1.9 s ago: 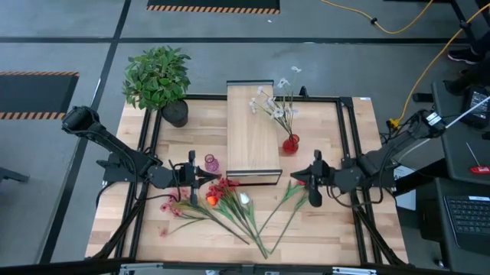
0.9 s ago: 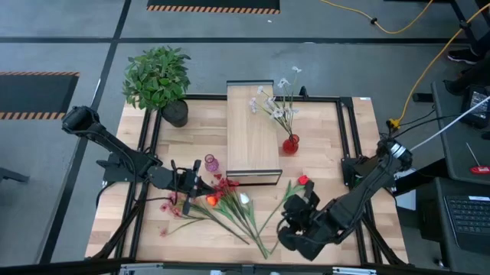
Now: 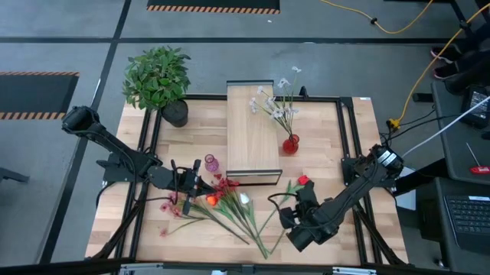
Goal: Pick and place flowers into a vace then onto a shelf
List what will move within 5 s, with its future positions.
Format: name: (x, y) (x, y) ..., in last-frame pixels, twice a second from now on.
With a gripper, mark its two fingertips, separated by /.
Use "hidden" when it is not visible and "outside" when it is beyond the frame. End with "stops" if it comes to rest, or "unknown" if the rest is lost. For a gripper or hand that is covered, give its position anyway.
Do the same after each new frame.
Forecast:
black tulip: (296, 209) (296, 209) (296, 209) (297, 209) (298, 209) (302, 205) (307, 200) (314, 192) (314, 165) (310, 140) (307, 128)
robot's right gripper: (302, 208)/(303, 208) (297, 214)/(303, 213) (289, 210)/(300, 209) (291, 204)/(303, 204) (294, 206)/(303, 204) (302, 208)/(302, 207) (307, 204)/(307, 204) (312, 187)/(312, 187) (312, 166)/(312, 166) (310, 140)/(310, 140) (304, 126)/(304, 126)

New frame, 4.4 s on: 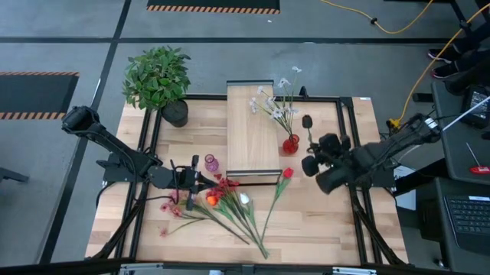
black tulip: (311, 142) (307, 130) (304, 119) (302, 110) (300, 111) (296, 115) (292, 116) (289, 117) stops
robot's right gripper: (311, 145)/(311, 145) (307, 128)/(307, 128) (305, 113)/(305, 113) (300, 108)/(300, 108) (300, 111)/(300, 111) (296, 117)/(296, 117) (293, 118)/(293, 118) (290, 121)/(293, 118) (292, 124)/(297, 119) (293, 132)/(297, 127) (294, 142)/(294, 142)

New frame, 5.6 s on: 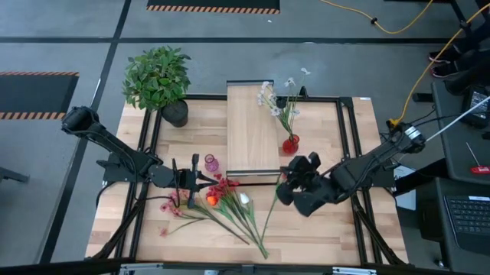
red tulip: (276, 196) (276, 196) (276, 196) (276, 196) (276, 196) (276, 196) (277, 196) (279, 196) (284, 195) (295, 194) (301, 190)
robot's right gripper: (281, 169)/(281, 169) (282, 189)/(282, 189) (281, 195)/(282, 195) (276, 200)/(284, 197) (275, 198)/(283, 196) (273, 195)/(281, 195) (274, 196)/(282, 196) (274, 195)/(282, 195) (282, 192)/(282, 192) (294, 195)/(295, 195) (300, 195)/(300, 195)

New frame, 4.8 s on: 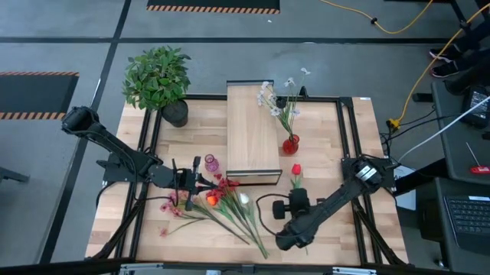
red tulip: (299, 196) (305, 183) (305, 162) (304, 158) (303, 154) (311, 150) (317, 141) (315, 130) (311, 118) (309, 117) (298, 117)
robot's left gripper: (218, 187)/(218, 188) (218, 187)/(218, 188) (218, 187)/(218, 188) (219, 187)/(218, 187) (219, 186)/(219, 186) (222, 173)/(222, 173) stops
robot's right gripper: (298, 197)/(298, 197) (303, 184)/(303, 184) (304, 168)/(305, 167) (302, 167)/(302, 167) (308, 160)/(308, 159) (313, 154)/(313, 154) (315, 146)/(315, 145) (314, 135)/(314, 135) (307, 123)/(307, 123) (306, 121)/(306, 121) (295, 121)/(295, 120)

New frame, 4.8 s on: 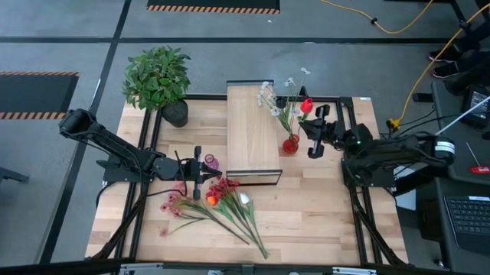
red tulip: (302, 118) (293, 117) (291, 119) (288, 120) (285, 121) (284, 122) (284, 122) (277, 123) stops
robot's right gripper: (299, 121)/(299, 121) (292, 121)/(292, 121) (291, 122)/(291, 121) (287, 124)/(287, 124) (285, 124)/(285, 123) (284, 125)/(284, 125) (283, 127)/(283, 126) (283, 129)/(285, 122) (287, 129)/(289, 121) (279, 132)/(279, 126) (285, 134)/(285, 134)

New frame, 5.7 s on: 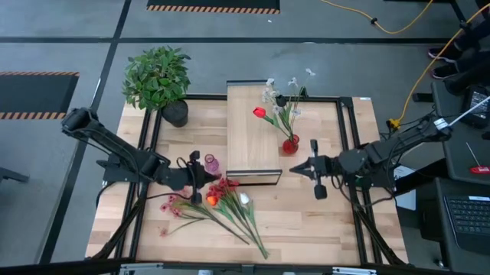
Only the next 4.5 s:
robot's left gripper: (218, 179)/(218, 179) (217, 198)/(217, 198) (218, 226)/(218, 226) (218, 225)/(219, 225) (215, 223)/(220, 223) (214, 220)/(222, 219) (211, 223)/(218, 222) (221, 222)/(228, 221) stops
robot's right gripper: (290, 171)/(290, 171) (291, 187)/(291, 187) (297, 200)/(297, 199) stops

